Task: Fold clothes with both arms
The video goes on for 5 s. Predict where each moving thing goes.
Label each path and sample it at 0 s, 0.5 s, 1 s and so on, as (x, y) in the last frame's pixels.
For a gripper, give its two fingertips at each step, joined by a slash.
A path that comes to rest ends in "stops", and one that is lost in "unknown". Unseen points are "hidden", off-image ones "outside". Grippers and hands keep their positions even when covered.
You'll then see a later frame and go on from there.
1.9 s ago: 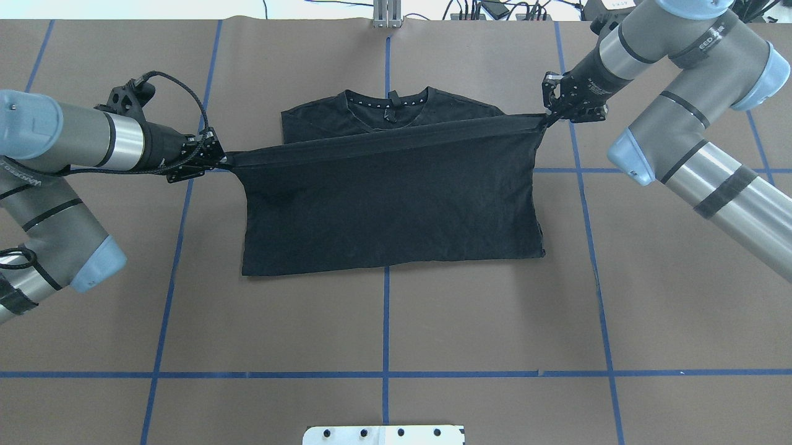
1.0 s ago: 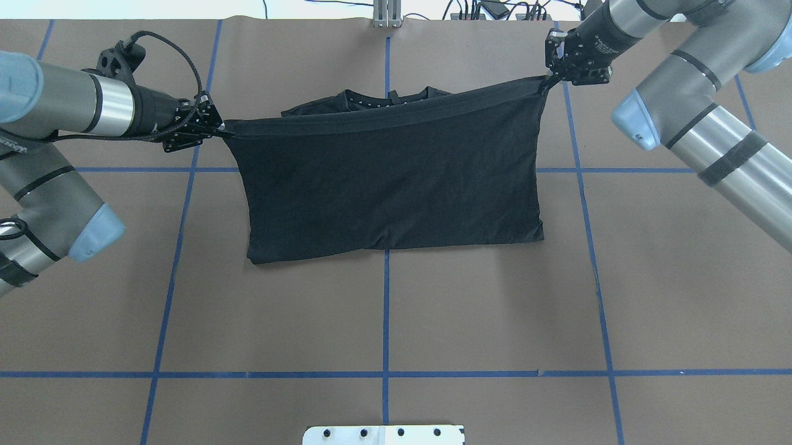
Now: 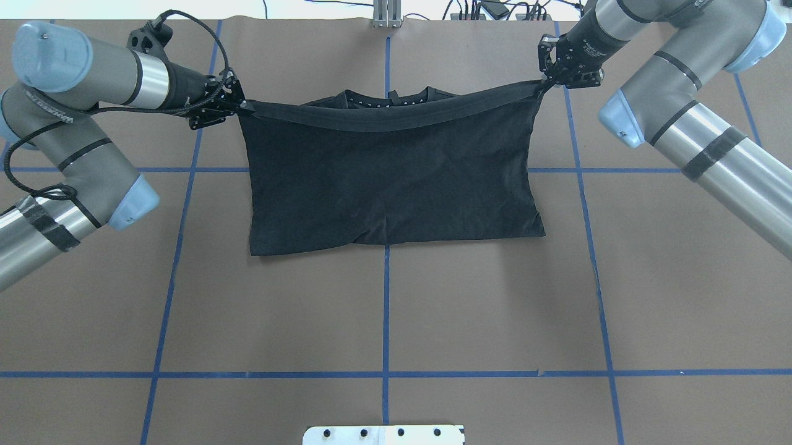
black T-shirt: (394, 169) (395, 171) (395, 171) (394, 173) (394, 173) (394, 173) (394, 173) (394, 173) (392, 176) (401, 193) (404, 247)
robot's left gripper: (250, 111)/(251, 110) (270, 110)/(271, 109) (267, 111)/(269, 109) (250, 109)/(268, 87) (240, 106)/(269, 72) stops
robot's right gripper: (540, 89)/(541, 90) (527, 92)/(528, 92) (524, 94)/(528, 97) (510, 80)/(540, 99) (519, 115)/(557, 137) (518, 192)/(557, 208) (515, 218)/(553, 230) (525, 226)/(536, 230) (529, 231)/(530, 232) (516, 308)/(518, 308) (475, 392)/(477, 392)

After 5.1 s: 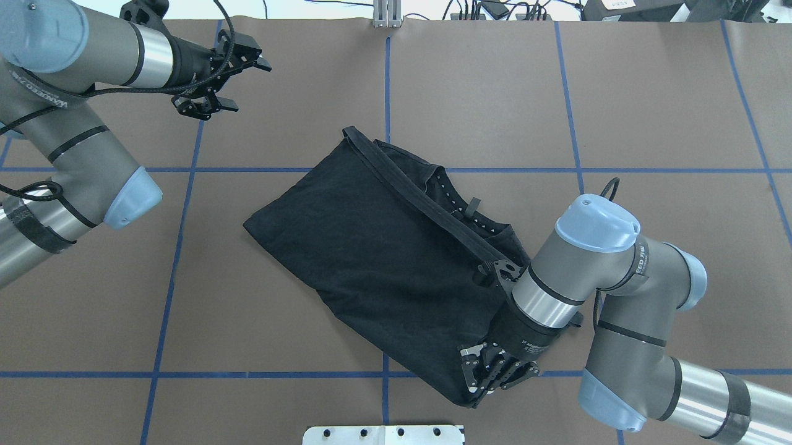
black T-shirt: (405, 257) (409, 268) (413, 278) (413, 278) (413, 278) (413, 278) (413, 278) (414, 278) (404, 269) (375, 240) (375, 228)
robot's left gripper: (237, 105)/(267, 69) (237, 126)/(268, 92) (225, 174)/(257, 144) (231, 209)/(264, 183) (238, 223)/(271, 200) (243, 228)/(274, 206) (252, 223)/(271, 210) (262, 215)/(263, 214) (253, 171)/(254, 171) (271, 113)/(272, 113) (302, 85)/(303, 84)
robot's right gripper: (469, 398)/(471, 399) (459, 354)/(482, 359) (470, 253)/(516, 271) (470, 223)/(515, 242) (472, 216)/(517, 236) (474, 213)/(518, 234) stops

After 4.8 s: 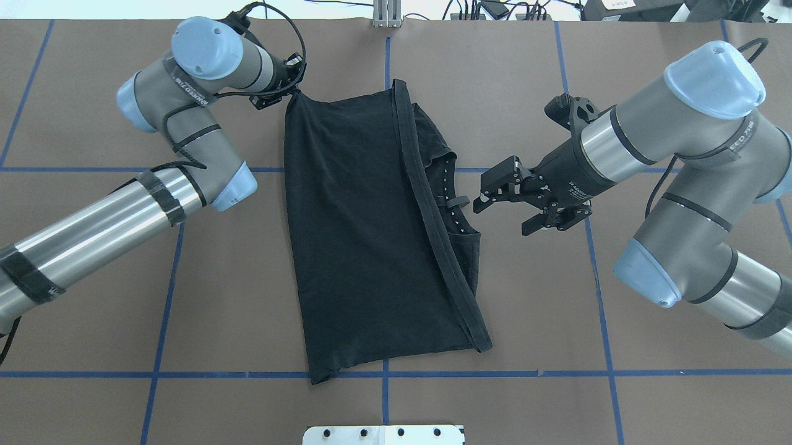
black T-shirt: (375, 231) (376, 222) (376, 221) (376, 221) (376, 221) (376, 221) (376, 221) (376, 221) (377, 221) (387, 221) (394, 221)
robot's left gripper: (292, 93)/(293, 92) (309, 76)/(310, 75) (317, 75)/(318, 74) (302, 63)/(327, 46) (249, 78)/(288, 58) (205, 109)/(246, 91) (199, 115)/(240, 97) (200, 117)/(242, 99) (203, 116)/(244, 98) stops
robot's right gripper: (476, 209)/(520, 230) (478, 207)/(522, 227) (479, 207)/(523, 227) (473, 196)/(516, 215) (455, 215)/(500, 221) (438, 227)/(485, 217) (414, 225)/(458, 211) (422, 229)/(464, 214) (433, 226)/(474, 211) (473, 214)/(513, 197) (505, 199)/(546, 182)

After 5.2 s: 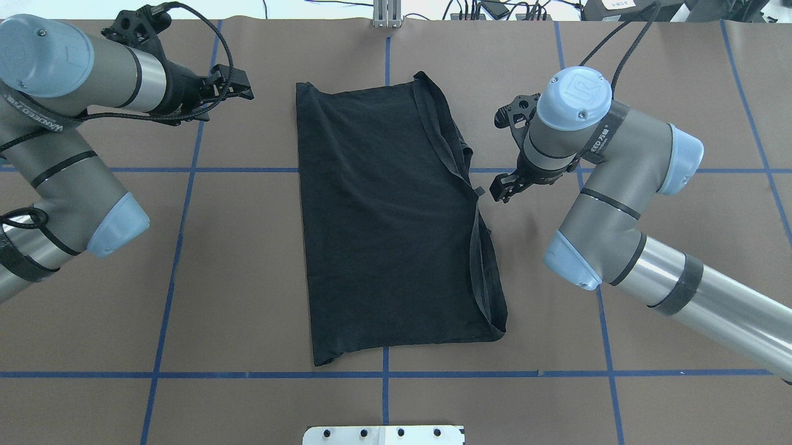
robot's left gripper: (208, 115)/(249, 95) (209, 118)/(250, 99) (208, 122)/(249, 103) (210, 124)/(251, 105) (213, 124)/(254, 105) (216, 124)/(257, 104) (219, 120)/(260, 101) (220, 115)/(262, 96) (220, 105)/(262, 88) (222, 101)/(264, 84) (224, 100)/(266, 82)
robot's right gripper: (502, 198)/(544, 181) (474, 234)/(518, 220) (464, 273)/(508, 258) (472, 279)/(515, 264) (485, 264)/(528, 249) (505, 255)/(548, 240) (489, 220)/(533, 206) (454, 173)/(497, 159) (448, 160)/(488, 147) (441, 162)/(480, 149) (438, 172)/(477, 159)

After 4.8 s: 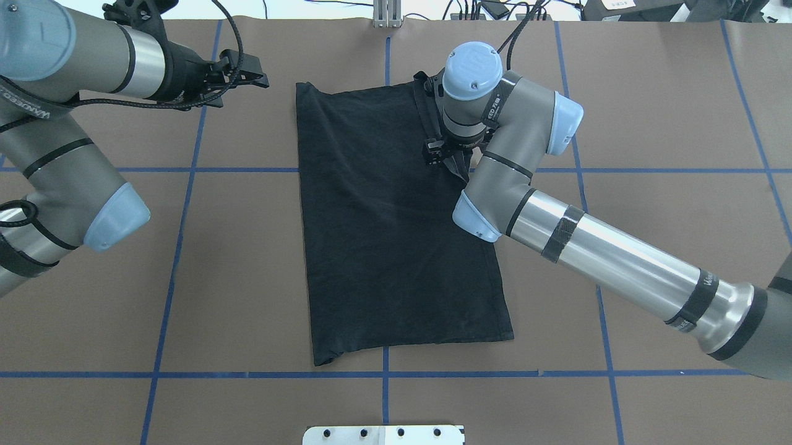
robot's left gripper: (223, 100)/(266, 82) (224, 100)/(267, 83) (225, 100)/(268, 82) (229, 98)/(272, 79) (229, 97)/(271, 78) (228, 97)/(270, 79) (228, 98)/(271, 80) (229, 98)/(271, 80) (229, 100)/(271, 81) (226, 144)/(267, 122) (258, 225)/(297, 199)
robot's right gripper: (440, 169)/(479, 155) (439, 172)/(477, 158) (457, 160)/(494, 144) (484, 147)/(522, 131) (477, 130)/(516, 114) (450, 130)/(489, 114) (452, 137)/(489, 122) (462, 136)/(499, 121) (460, 118)/(498, 107) (470, 126)/(511, 121) (522, 168)/(565, 166)

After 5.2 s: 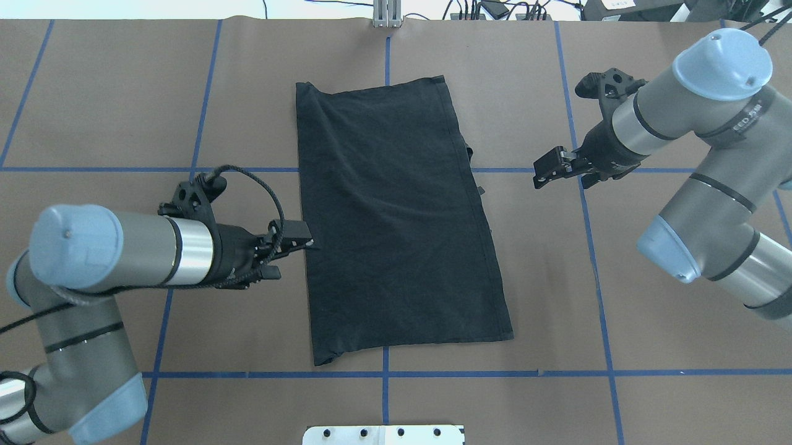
robot's left gripper: (278, 266)/(316, 241) (293, 327)/(330, 302) (299, 360)/(337, 336) (308, 368)/(341, 348) (314, 367)/(345, 348) (315, 366)/(346, 348) (314, 366)/(345, 348) (317, 366)/(345, 349) (331, 359)/(338, 355) (337, 351)/(338, 351) (337, 335)/(338, 334)
robot's right gripper: (536, 184)/(579, 183) (529, 210)/(574, 213) (529, 237)/(574, 239) (528, 241)/(573, 244) (529, 242)/(573, 244) (528, 243)/(573, 245) (528, 243)/(573, 245) (528, 243)/(572, 245) (529, 243)/(573, 245) (529, 244)/(573, 247) (516, 263)/(560, 267)

